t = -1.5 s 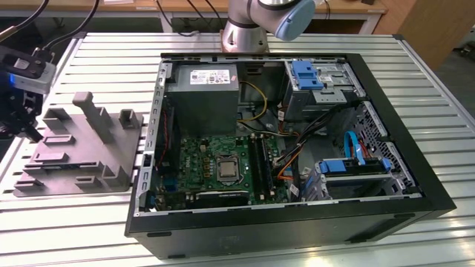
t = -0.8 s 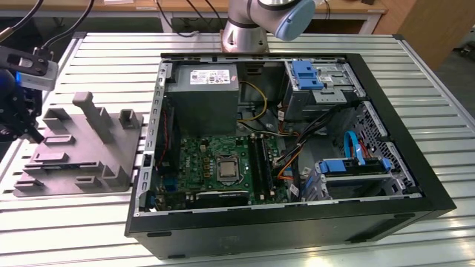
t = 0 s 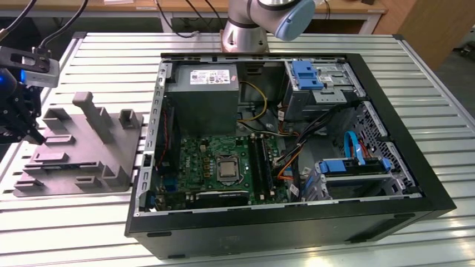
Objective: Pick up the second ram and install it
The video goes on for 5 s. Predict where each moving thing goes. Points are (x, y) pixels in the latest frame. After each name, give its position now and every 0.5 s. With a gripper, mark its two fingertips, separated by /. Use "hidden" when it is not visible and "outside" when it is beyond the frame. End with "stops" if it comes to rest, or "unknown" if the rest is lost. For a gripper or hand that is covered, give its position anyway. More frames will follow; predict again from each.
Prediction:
gripper: (42, 151)/(42, 151) (42, 151)/(42, 151) (43, 151)/(43, 151) (45, 152)/(45, 152) (46, 153)/(46, 153) (47, 154)/(47, 155) (46, 158)/(46, 158) (47, 161)/(47, 161) (49, 163)/(49, 163) stops

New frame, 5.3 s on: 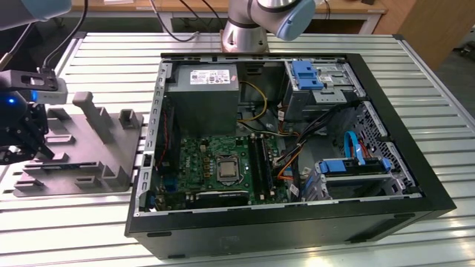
gripper: (52, 166)/(51, 166) (53, 168)/(53, 168) (55, 168)/(55, 168) (57, 169)/(57, 169) (58, 170)/(58, 170) stops

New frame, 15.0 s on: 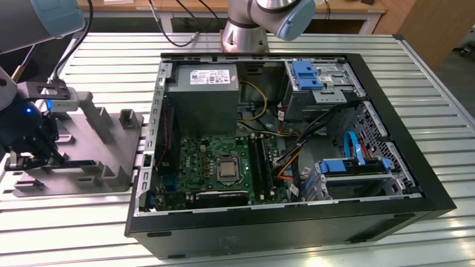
RAM stick: (59, 165) (59, 165) (59, 164) (56, 161) (53, 158) (48, 152) (42, 146) (37, 141) (36, 140) (35, 139) (30, 134)
gripper: (62, 170)/(62, 171) (62, 170)/(62, 171) (62, 170)/(62, 171) (59, 167)/(58, 168) (54, 163)/(54, 164) (48, 158)/(47, 159) (40, 152)/(40, 153) (36, 148)/(35, 149) (34, 147)/(34, 148) (34, 146)/(33, 147) (29, 143)/(29, 143)

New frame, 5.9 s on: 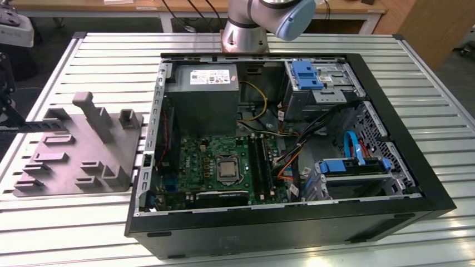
RAM stick: (22, 127) (16, 122) (10, 116) (4, 110) (2, 106) (1, 102) (0, 100) (0, 100) (5, 100) (11, 100) (16, 99)
gripper: (19, 134)/(19, 135) (14, 130)/(13, 130) (8, 124)/(7, 125) (0, 118)/outside outside outside outside outside outside (4, 108)/(3, 109) (11, 108)/(11, 108)

